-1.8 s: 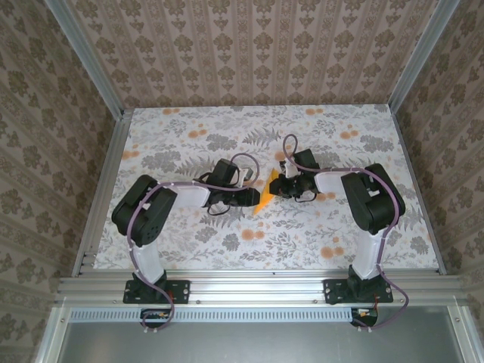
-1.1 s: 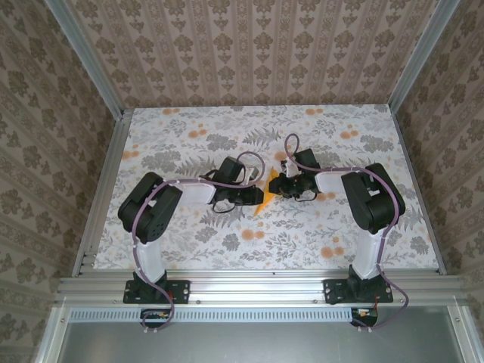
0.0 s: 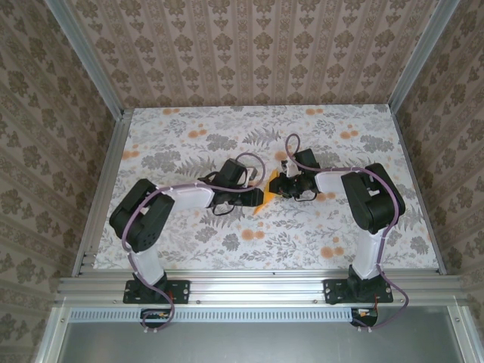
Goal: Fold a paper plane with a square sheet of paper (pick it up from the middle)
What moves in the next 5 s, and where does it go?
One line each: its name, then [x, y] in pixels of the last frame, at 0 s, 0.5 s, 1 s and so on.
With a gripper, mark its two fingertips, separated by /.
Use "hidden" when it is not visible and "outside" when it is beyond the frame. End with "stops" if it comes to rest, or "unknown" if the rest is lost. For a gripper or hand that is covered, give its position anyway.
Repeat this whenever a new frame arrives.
robot's left gripper: [254, 199]/[261, 199] [251, 205]/[260, 209] [250, 200]/[257, 204] [256, 197]/[260, 199] [256, 197]/[259, 199] [255, 200]/[257, 201] [246, 190]/[258, 194] [252, 195]/[261, 196] [256, 204]/[259, 205] stops

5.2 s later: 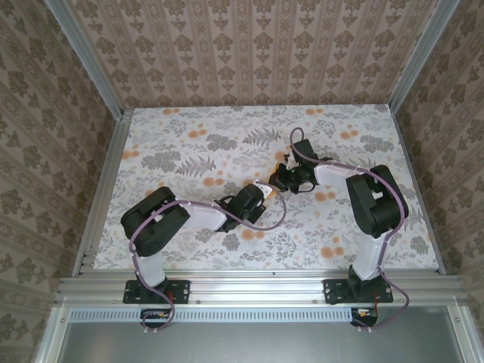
robot's left gripper: [256, 201]/[256, 201] [251, 199]/[261, 207] [248, 194]/[256, 196] [259, 191]/[264, 192] [260, 194]/[263, 194] [260, 194]/[264, 195] [261, 195]/[265, 196] [261, 195]/[264, 196] [261, 195]/[264, 196] [260, 195]/[265, 197] [259, 200]/[263, 200]

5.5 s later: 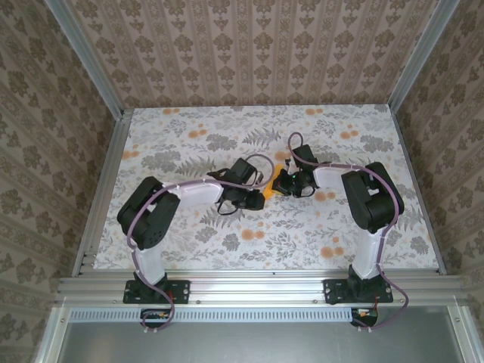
robot's left gripper: [256, 205]/[261, 205] [254, 201]/[260, 203] [254, 200]/[258, 202] [255, 200]/[256, 201] [253, 196]/[260, 199] [259, 190]/[260, 190] [262, 193]/[263, 192] [262, 195]/[263, 195] [263, 200]/[265, 200] [265, 209]/[266, 209] [259, 207]/[262, 207]

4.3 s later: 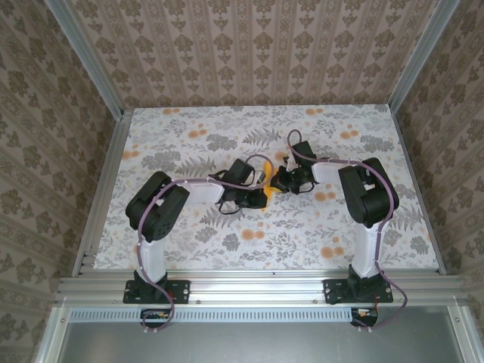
robot's left gripper: [265, 205]/[266, 205] [263, 214]/[265, 215] [259, 196]/[263, 196] [256, 200]/[261, 200] [249, 204]/[257, 204] [254, 204]/[262, 204] [257, 197]/[264, 197] [256, 195]/[262, 195] [257, 195]/[263, 195] [252, 200]/[260, 200] [255, 200]/[259, 201]
robot's right gripper: [272, 189]/[272, 189] [272, 189]/[272, 189] [271, 189]/[271, 189] [270, 188]/[270, 188] [270, 182]/[276, 186] [272, 181]/[282, 185] [267, 178]/[275, 181] [271, 175]/[280, 179] [268, 182]/[274, 184] [268, 183]/[269, 183] [269, 177]/[270, 178]

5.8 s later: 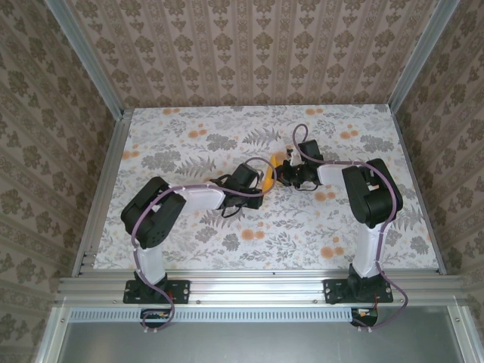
orange folded paper: [270, 177] [271, 176] [271, 176] [271, 177] [269, 182] [266, 187] stops
robot's left gripper: [257, 199]/[259, 199] [257, 199]/[262, 200] [260, 197]/[262, 198] [257, 198]/[261, 199] [247, 187]/[253, 187] [254, 193]/[257, 192] [258, 191]/[259, 191] [254, 198]/[257, 197] stops
robot's right gripper: [271, 178]/[271, 178] [272, 177]/[273, 178] [271, 176]/[272, 177] [271, 177]/[272, 177] [264, 190]/[264, 190] [265, 194]/[265, 195] [264, 194]/[266, 195] [263, 193]/[266, 195] [263, 192]/[266, 195] [263, 192]/[266, 195] [264, 187]/[271, 191]

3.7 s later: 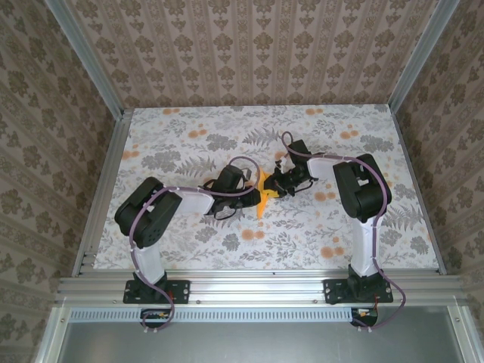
robot's left gripper: [256, 198]/[259, 198] [257, 198]/[259, 197] [258, 198]/[259, 198] [255, 199]/[256, 198] [255, 199]/[258, 199] [254, 189]/[258, 188] [261, 183]/[263, 182] [258, 183]/[260, 182] stops
robot's right gripper: [263, 192]/[266, 195] [263, 192]/[266, 195] [262, 191]/[266, 194] [270, 184]/[274, 187] [263, 192]/[266, 193] [266, 191]/[267, 192] [267, 192]/[267, 192] [266, 192]/[267, 192] [264, 191]/[267, 192] [257, 204]/[259, 205] [259, 208]/[261, 209]

